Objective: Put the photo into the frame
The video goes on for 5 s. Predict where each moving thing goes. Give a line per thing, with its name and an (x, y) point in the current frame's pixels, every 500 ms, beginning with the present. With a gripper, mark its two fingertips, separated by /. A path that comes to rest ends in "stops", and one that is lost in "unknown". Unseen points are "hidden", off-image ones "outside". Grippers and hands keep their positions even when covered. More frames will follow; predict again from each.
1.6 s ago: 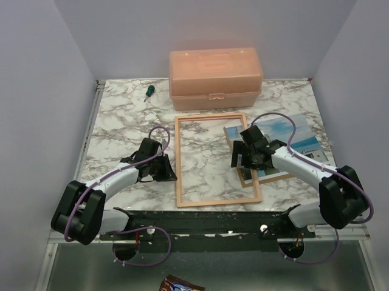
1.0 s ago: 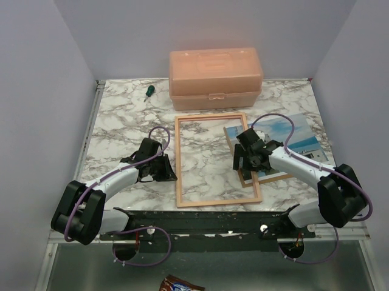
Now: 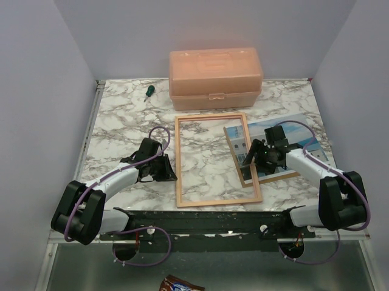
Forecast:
robot's left gripper: (174, 179)/(176, 178) (174, 179)/(176, 178) (168, 180)/(179, 178) (166, 181)/(175, 178) (174, 180)/(175, 180) (173, 186)/(175, 186) (173, 186)/(175, 186) (166, 184)/(175, 182) (171, 183)/(173, 182) stops
robot's right gripper: (244, 163)/(258, 170) (249, 166)/(255, 169) (251, 162)/(251, 162) (247, 162)/(247, 162) (249, 156)/(249, 156) (242, 165)/(244, 167) (235, 163)/(238, 166) (237, 157)/(237, 157) (237, 152)/(237, 152) (232, 152)/(232, 152) (232, 150)/(232, 150)

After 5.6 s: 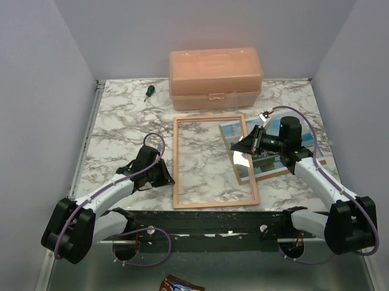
robot's right gripper: (232, 147)/(232, 147) (232, 148)/(232, 148) (231, 150)/(231, 151) (230, 149)/(230, 149) (230, 152)/(230, 152) (232, 157)/(232, 157) (235, 161)/(235, 161) (234, 159)/(234, 159) (232, 157)/(232, 157) (229, 163)/(236, 165) (226, 164)/(238, 167)

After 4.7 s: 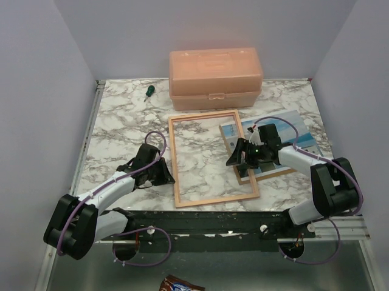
robot's left gripper: (173, 181)/(174, 181) (170, 182)/(175, 181) (165, 182)/(177, 179) (168, 178)/(176, 176) (177, 178)/(179, 178) (174, 184)/(179, 183) (168, 181)/(176, 180) stops
robot's right gripper: (227, 163)/(238, 167) (226, 162)/(238, 165) (231, 159)/(232, 159) (232, 160)/(232, 160) (234, 162)/(234, 162) (235, 163)/(235, 164) (233, 155)/(234, 155) (231, 152)/(231, 152) (228, 149)/(228, 149) stops

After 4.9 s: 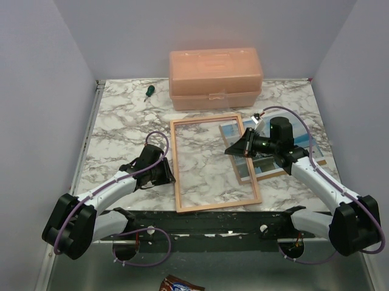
wooden picture frame: (212, 161) (212, 160) (211, 159) (211, 159) (211, 159) (211, 159) (211, 159) (211, 159) (211, 159) (210, 159) (198, 157)
clear plastic pane: (207, 155) (207, 155) (208, 155) (209, 157) (210, 159) (211, 159) (211, 159) (211, 159) (211, 159) (210, 159) (198, 157)
robot's left gripper: (170, 181)/(174, 180) (170, 181)/(175, 180) (171, 180)/(175, 179) (171, 180)/(175, 179) (171, 180)/(175, 179) (171, 180)/(175, 179) (171, 180)/(175, 179) (172, 180)/(175, 179) (168, 182)/(176, 180) (167, 174)/(181, 171) (167, 174)/(181, 171)
robot's right gripper: (226, 151)/(226, 151) (226, 153)/(226, 153) (228, 155)/(228, 155) (230, 161)/(230, 161) (227, 165)/(233, 167) (224, 167)/(235, 171) (227, 166)/(242, 170) (232, 165)/(250, 169) (240, 162)/(259, 166) (235, 163)/(253, 168) (219, 163)/(237, 166)

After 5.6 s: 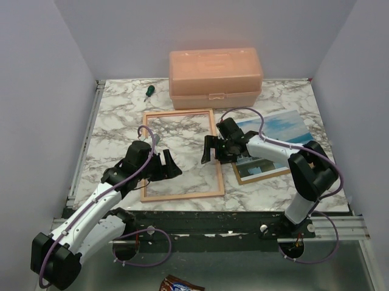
robot's left gripper: (167, 174)/(181, 172) (175, 175)/(189, 173) (192, 178)/(206, 177) (198, 182)/(212, 181) (197, 183)/(212, 182) (198, 183)/(212, 182) (200, 182)/(214, 181) (208, 175)/(222, 174) stops
robot's right gripper: (202, 161)/(220, 163) (213, 153)/(230, 157) (243, 151)/(257, 162) (258, 151)/(270, 166) (260, 159)/(271, 175) (257, 156)/(267, 171) (254, 155)/(265, 167) (260, 146)/(272, 158) (240, 150)/(255, 157) (224, 155)/(238, 160) (221, 157)/(237, 163)

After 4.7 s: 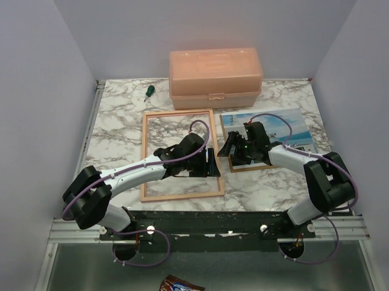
photo of a white building: (268, 136) (268, 136) (268, 136) (268, 136) (268, 136) (268, 136) (268, 136) (268, 136) (266, 133) (265, 130) (264, 129)
robot's left gripper: (208, 175)/(220, 175) (208, 175)/(220, 174) (211, 174)/(223, 173) (210, 176)/(223, 174) (219, 167)/(232, 166) (233, 156)/(245, 153) (230, 150)/(242, 146) (228, 151)/(240, 147) stops
robot's right gripper: (219, 155)/(234, 161) (229, 154)/(245, 162) (271, 143)/(282, 158) (281, 140)/(292, 156) (279, 138)/(289, 154) (290, 137)/(302, 153) (312, 138)/(323, 155) (308, 140)/(319, 157) (301, 134)/(311, 150) (285, 129)/(291, 145) (278, 138)/(279, 143)

